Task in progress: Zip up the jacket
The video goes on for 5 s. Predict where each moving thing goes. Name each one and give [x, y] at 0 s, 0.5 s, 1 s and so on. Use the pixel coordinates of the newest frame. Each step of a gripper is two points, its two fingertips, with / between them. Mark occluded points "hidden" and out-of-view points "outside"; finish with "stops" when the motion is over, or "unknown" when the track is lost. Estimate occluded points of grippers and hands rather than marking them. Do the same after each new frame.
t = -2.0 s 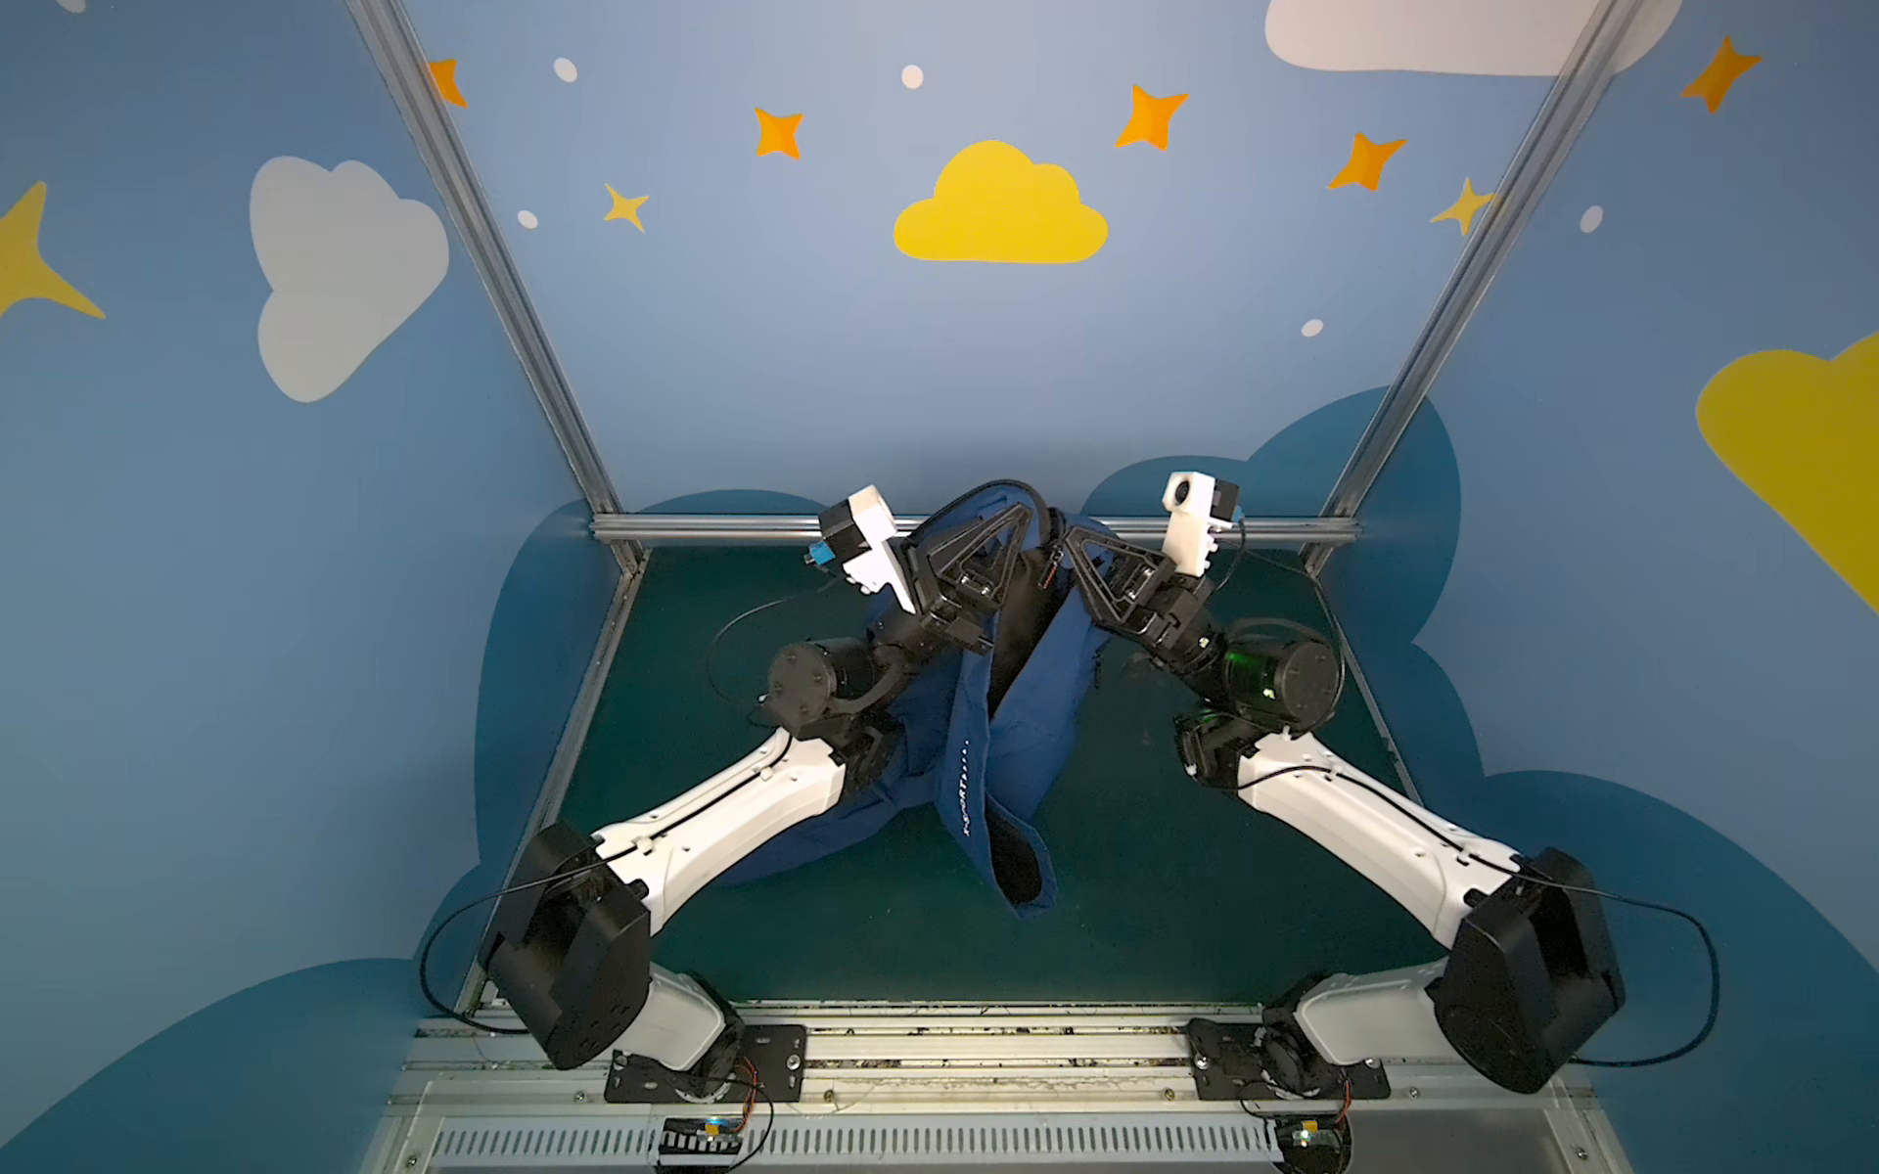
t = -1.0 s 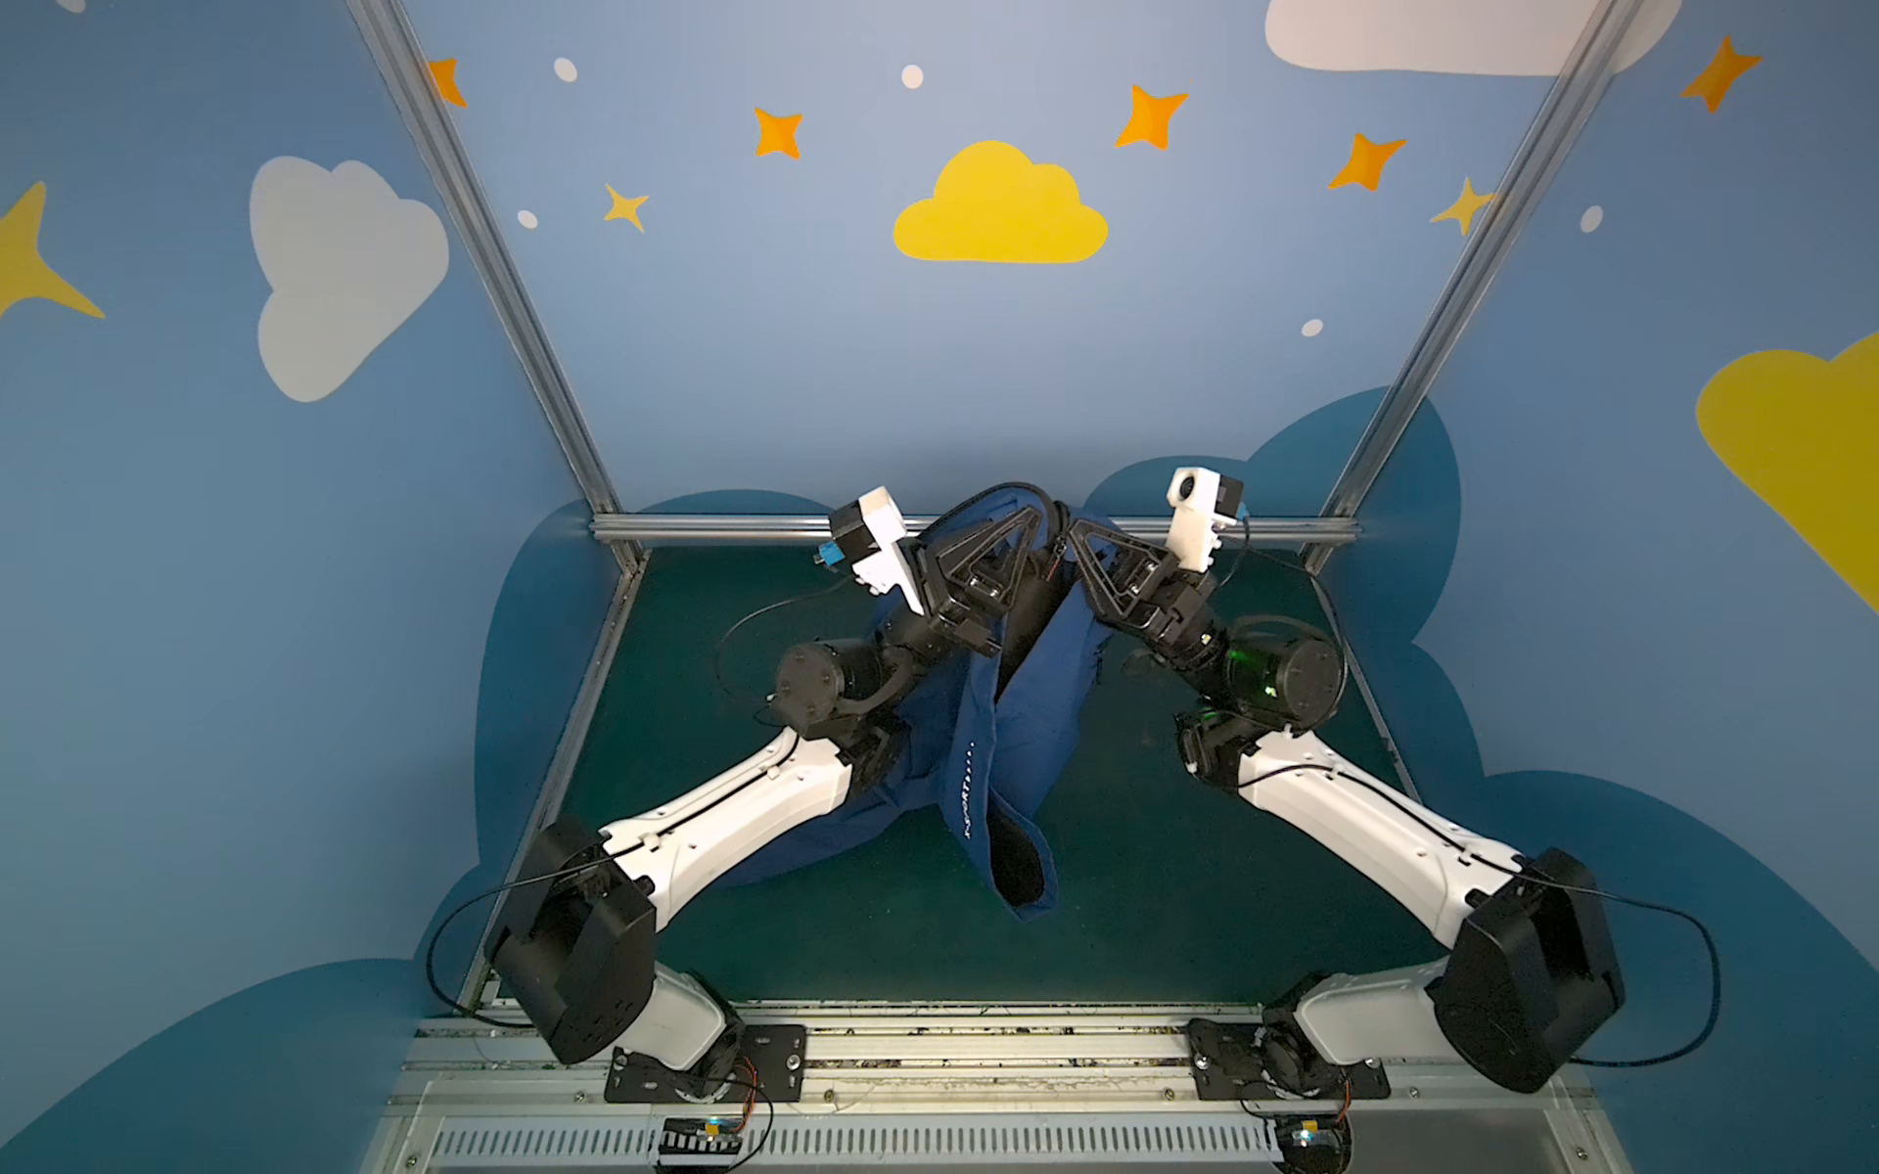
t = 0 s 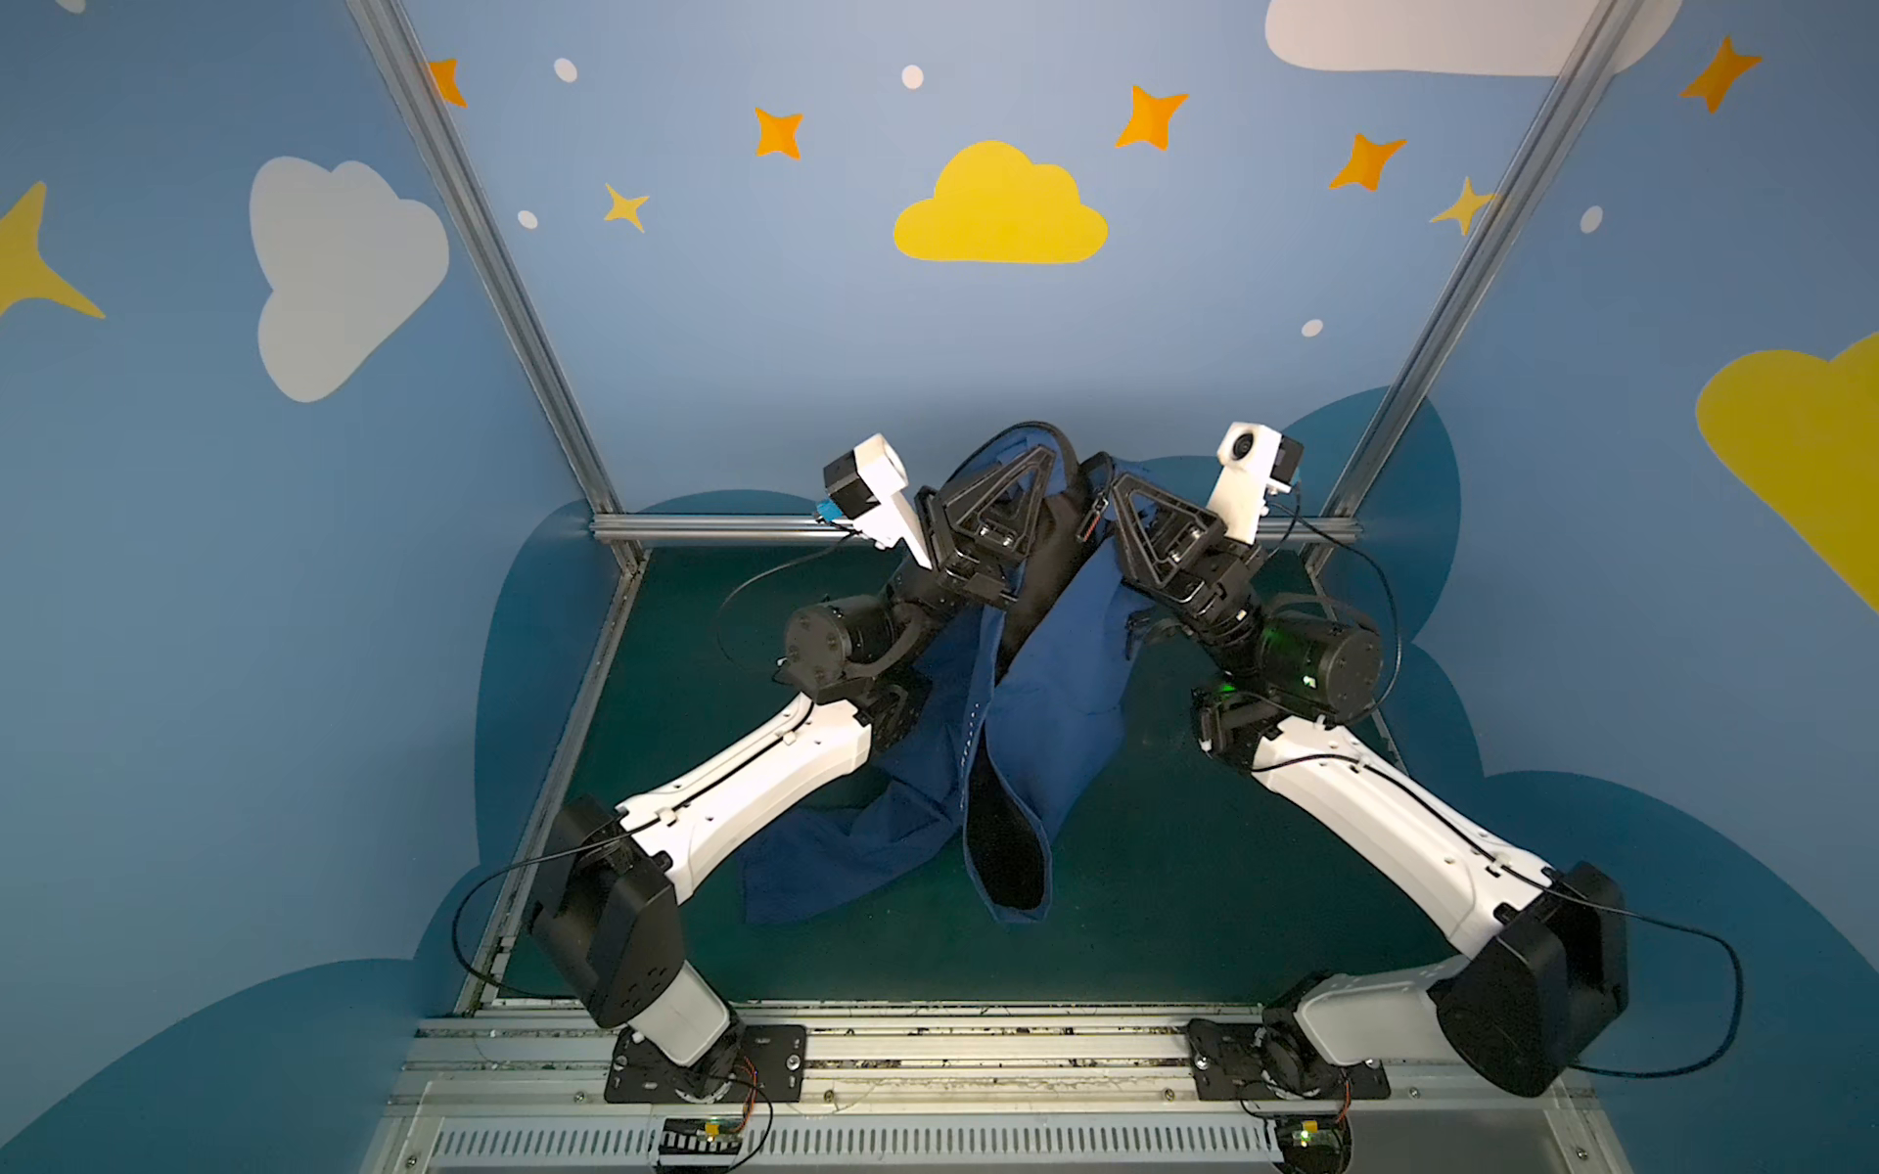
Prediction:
right gripper: [1113, 481]/[1119, 475] [1116, 475]/[1122, 470] [1116, 473]/[1122, 467] [1101, 484]/[1107, 478] [1104, 478]/[1110, 473] [1105, 477]/[1110, 471] [1107, 473]/[1112, 467] [1107, 468]/[1113, 462] [1109, 460]/[1115, 454] [1111, 453]/[1117, 448] [1104, 434]/[1110, 428]

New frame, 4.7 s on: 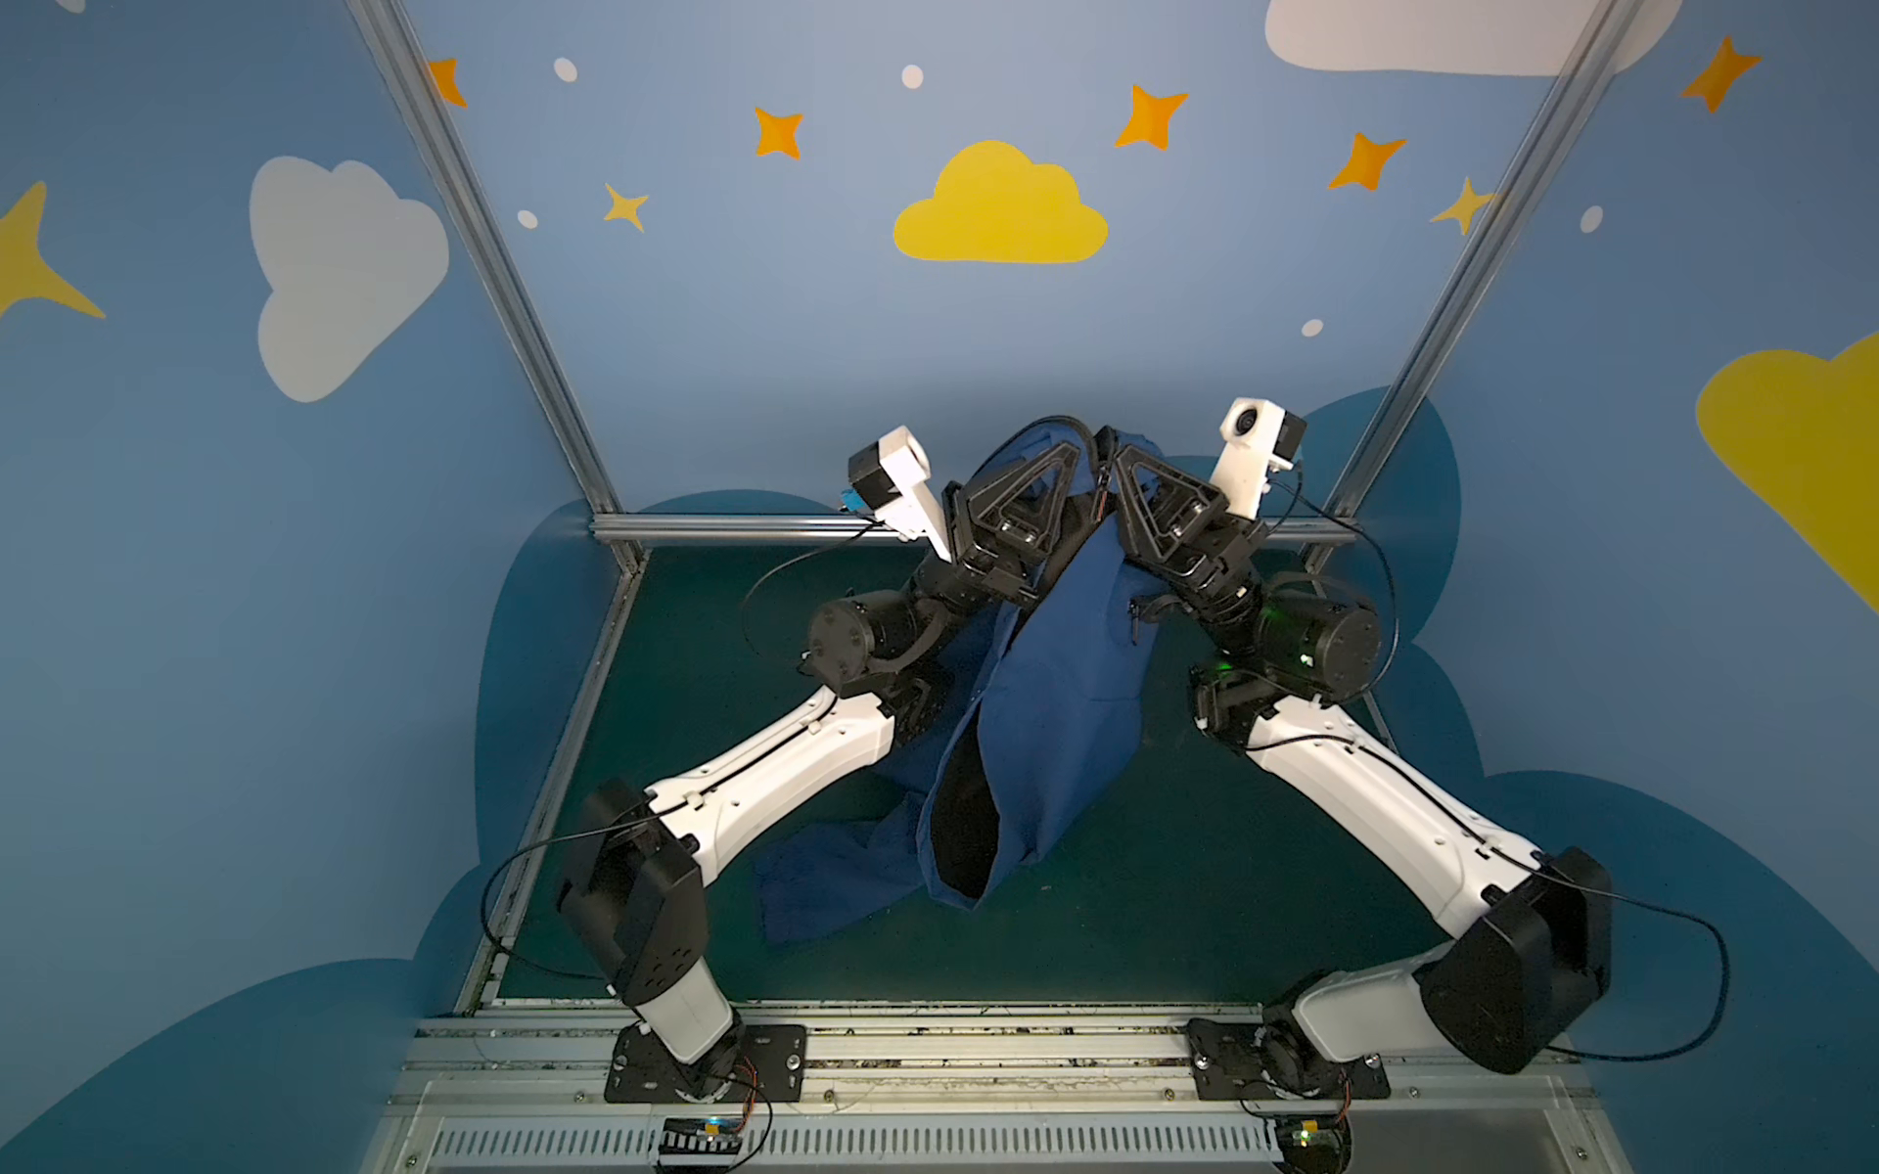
blue jacket: [983, 687] [993, 678] [1005, 619] [1017, 600] [1008, 678] [1004, 691] stops
left gripper: [1072, 443]/[1077, 449] [1070, 425]/[1076, 431] [1073, 360]/[1079, 366] [1061, 383]/[1067, 389] [1051, 581]/[1057, 586] [1070, 687]/[1076, 693] [1079, 727]/[1087, 744] [1059, 723]/[1068, 747] [1035, 725]/[1041, 737] stops
right gripper: [1113, 449]/[1119, 443] [1098, 423]/[1104, 417] [1097, 355]/[1103, 349] [1083, 379]/[1089, 373] [1064, 576]/[1070, 571] [1082, 688]/[1088, 682] [1107, 745]/[1115, 732] [1131, 771]/[1144, 738] [1124, 817]/[1144, 778] [1072, 812]/[1090, 785] [1034, 784]/[1049, 760]

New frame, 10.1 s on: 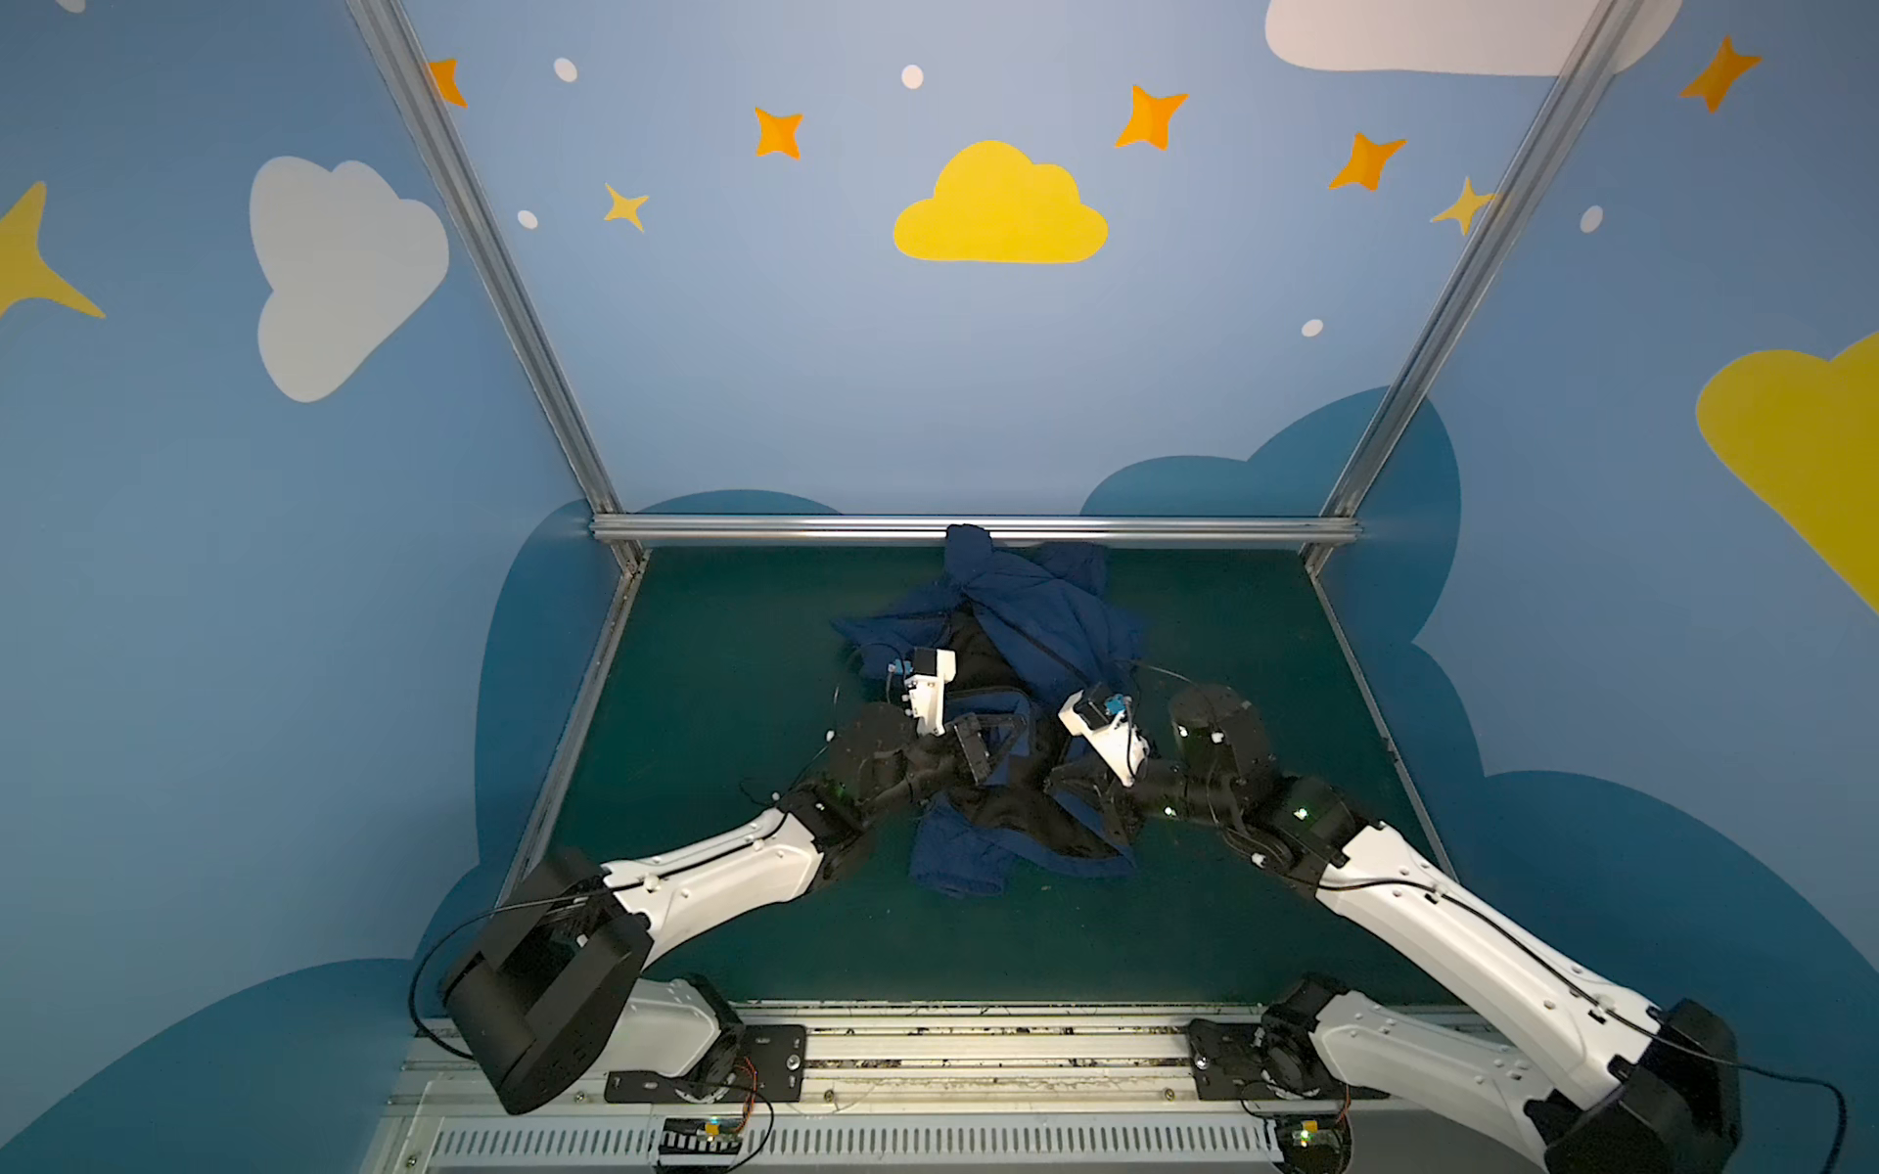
left gripper: [1022, 719]/[1028, 731] [1036, 755]/[1040, 766] [1042, 769]/[1045, 781] [1042, 769]/[1045, 781] [1045, 766]/[1048, 778] [1048, 757]/[1051, 769] [1041, 744]/[1044, 754] [1026, 707]/[1030, 715] [1008, 659]/[1013, 664] stops
right gripper: [1045, 784]/[1057, 766] [1062, 832]/[1067, 812] [1081, 853]/[1084, 831] [1068, 861]/[1071, 839] [1048, 860]/[1051, 842] [1039, 845]/[1042, 834] [1047, 836]/[1050, 826] [1056, 798]/[1060, 789] [1057, 727]/[1062, 718] [1042, 693]/[1045, 684] [1033, 690]/[1036, 681]

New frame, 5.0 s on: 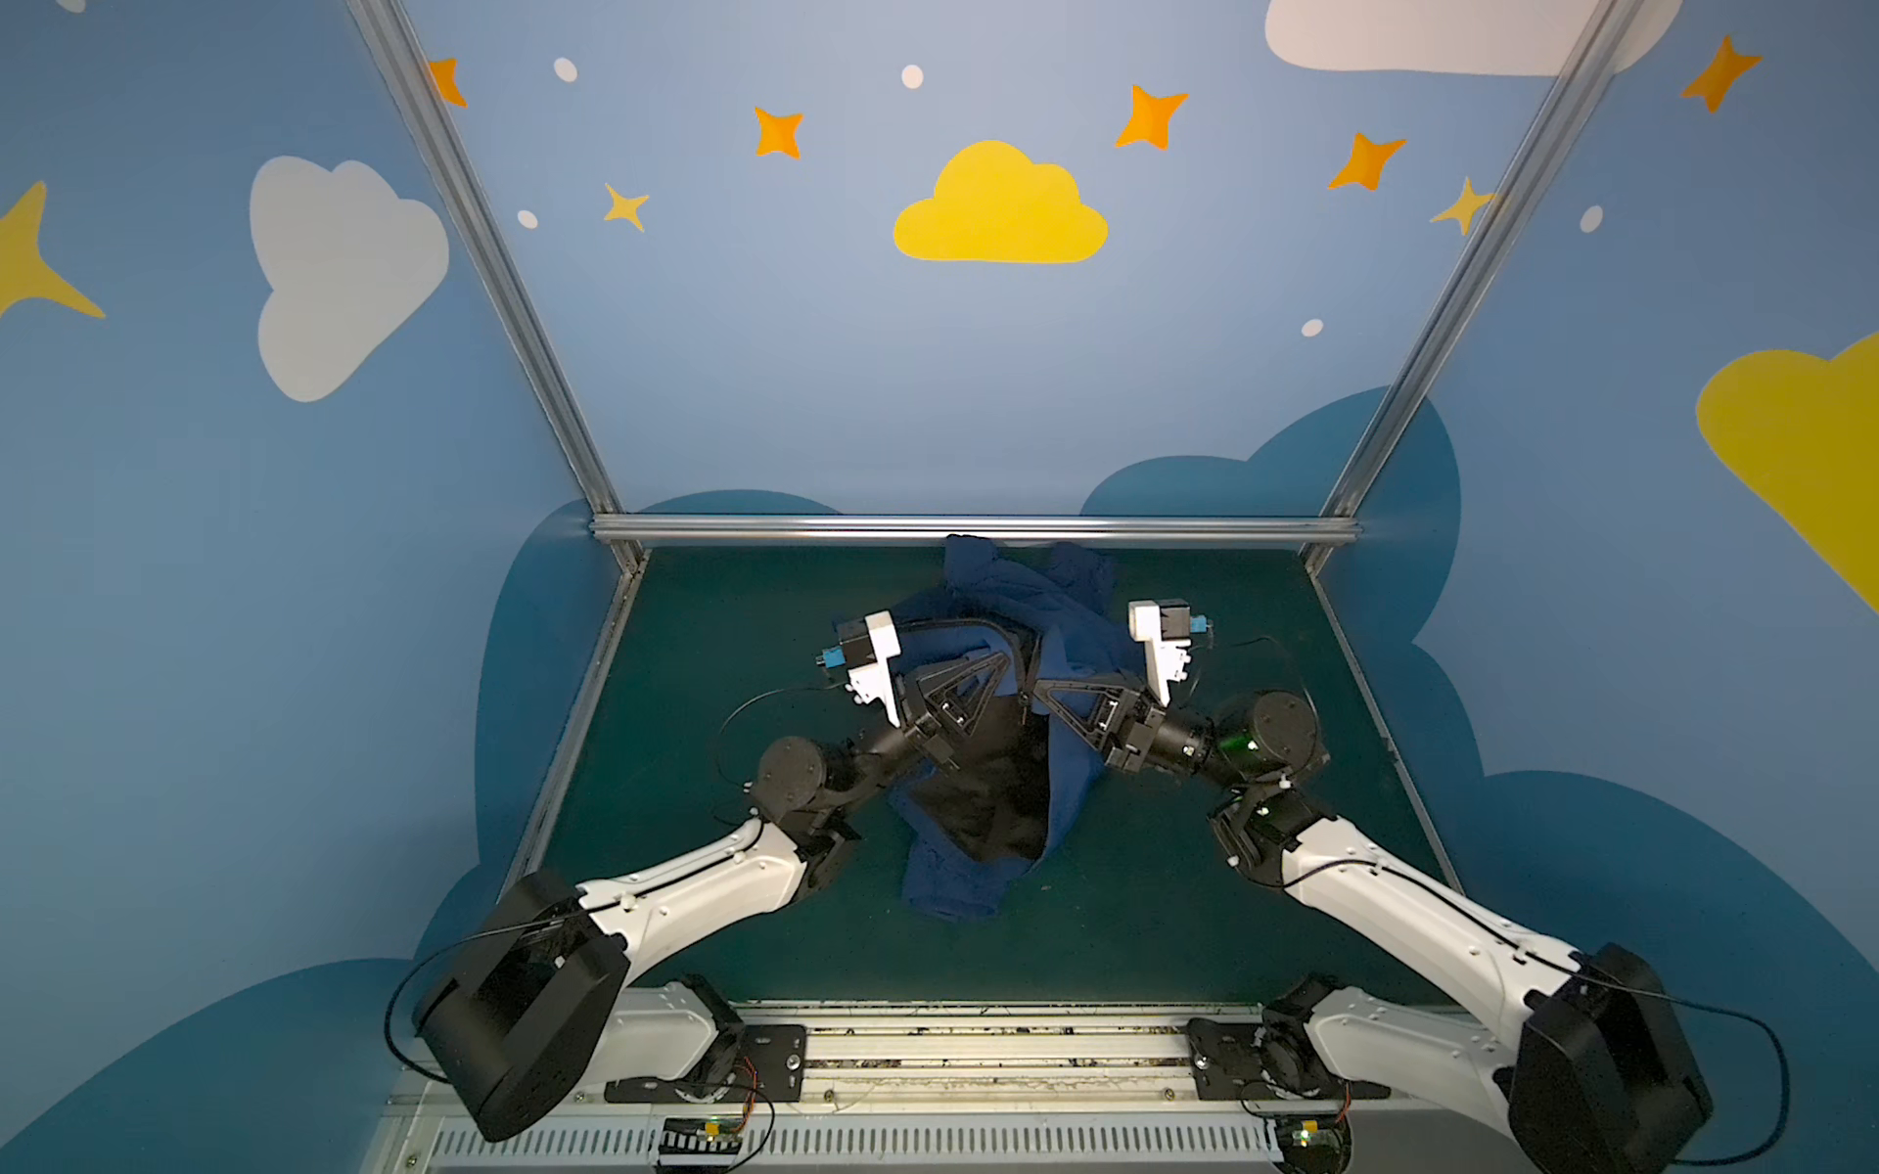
right gripper: [1033, 690]/[1036, 681] [1039, 684]/[1042, 675] [1038, 686]/[1040, 677] [1036, 686]/[1039, 677] [1036, 683]/[1039, 674] [1036, 677]/[1039, 669] [1041, 670]/[1044, 661] [1054, 667]/[1057, 658] stops

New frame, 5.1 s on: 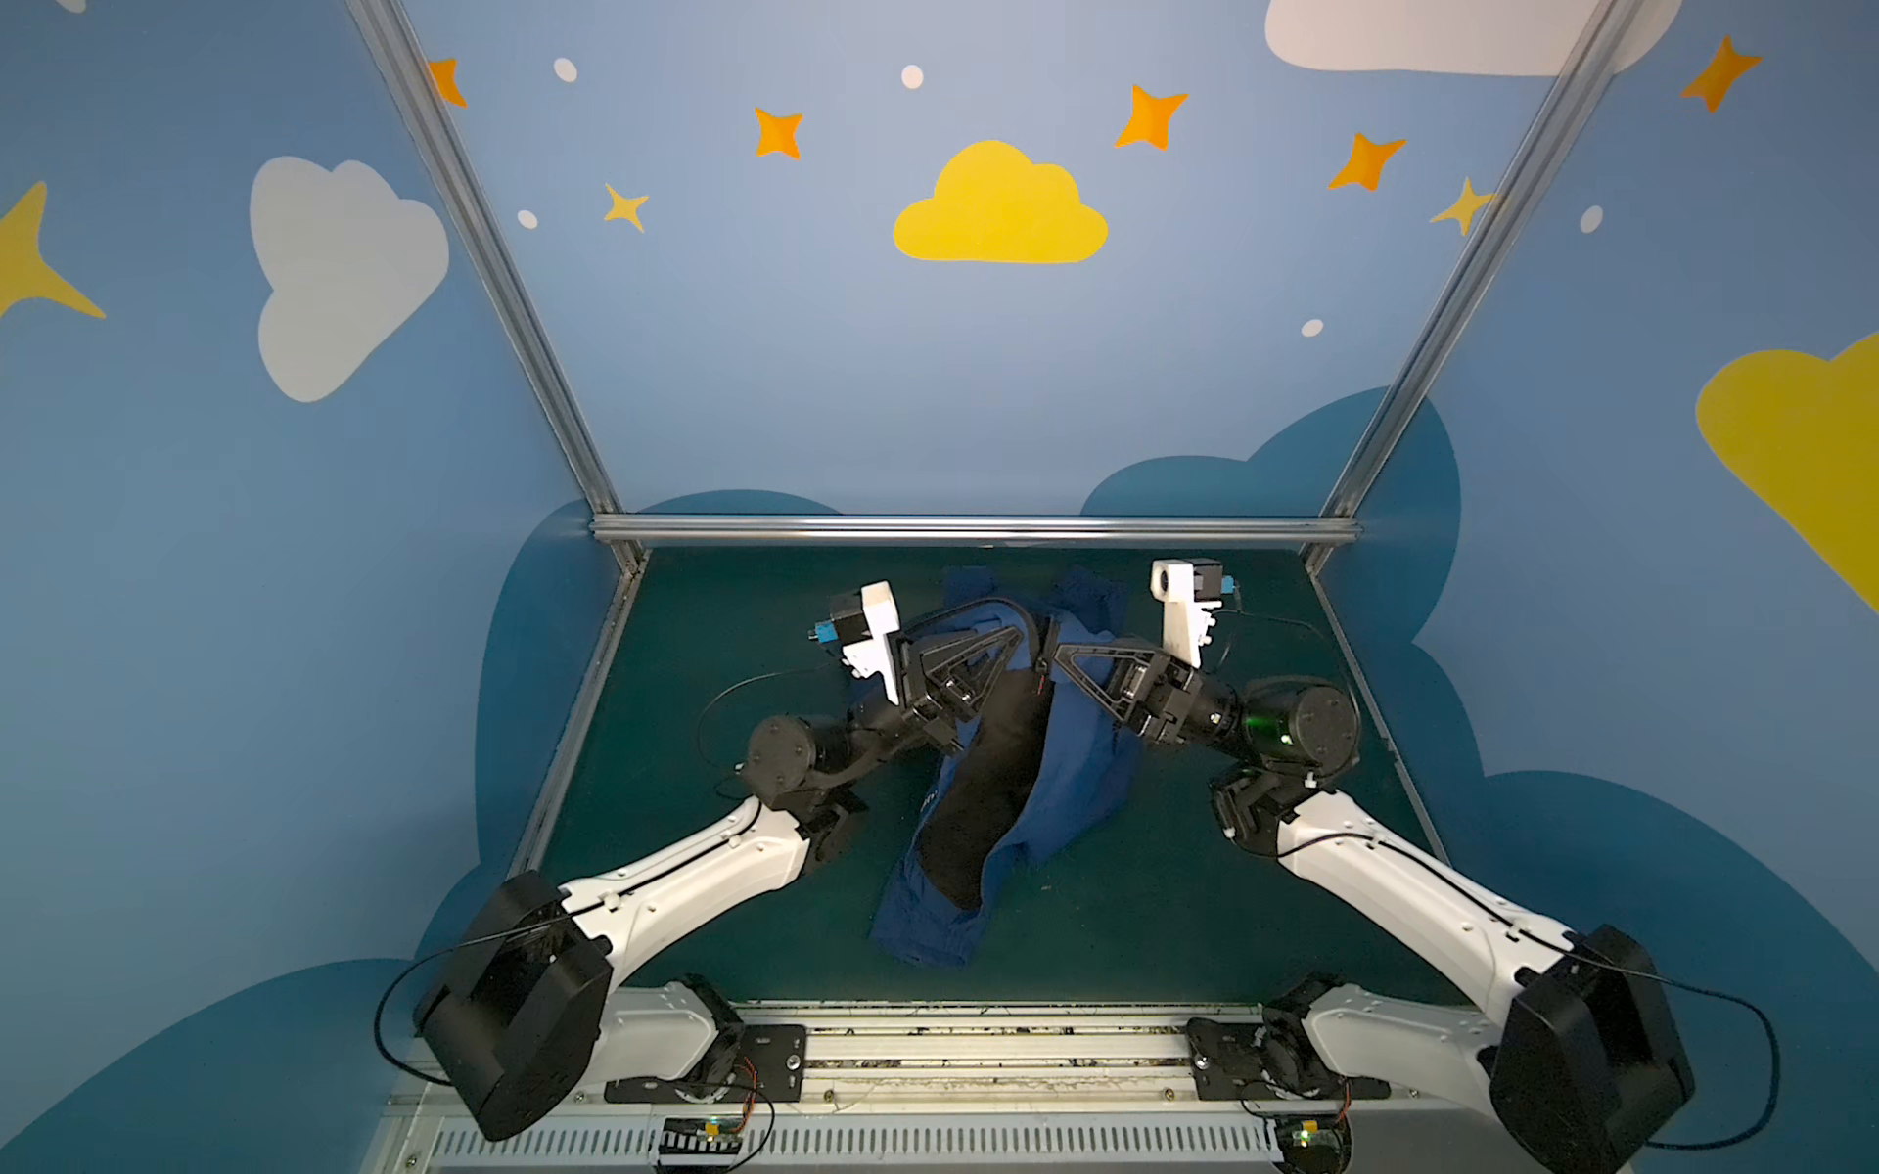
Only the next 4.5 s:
blue jacket: [992, 745] [995, 748] [995, 748] [995, 748] [995, 748] [995, 748] [995, 748] [996, 746] [1013, 717] [1027, 692]
left gripper: [1016, 628]/[1022, 634] [1025, 609]/[1031, 615] [1028, 603]/[1033, 609] [1028, 599]/[1033, 605] [1028, 600]/[1034, 606] [1030, 604]/[1036, 610] [1034, 611]/[1039, 617] [1038, 608]/[1044, 614] [1061, 520]/[1065, 528] [1076, 480]/[1079, 489]
right gripper: [1054, 655]/[1057, 646] [1067, 633]/[1069, 624] [1069, 631]/[1072, 622] [1072, 631]/[1075, 622] [1072, 631]/[1075, 622] [1072, 631]/[1075, 622] [1072, 628]/[1075, 619] [1075, 616]/[1078, 607] [1088, 526]/[1091, 517] [1102, 488]/[1105, 479]

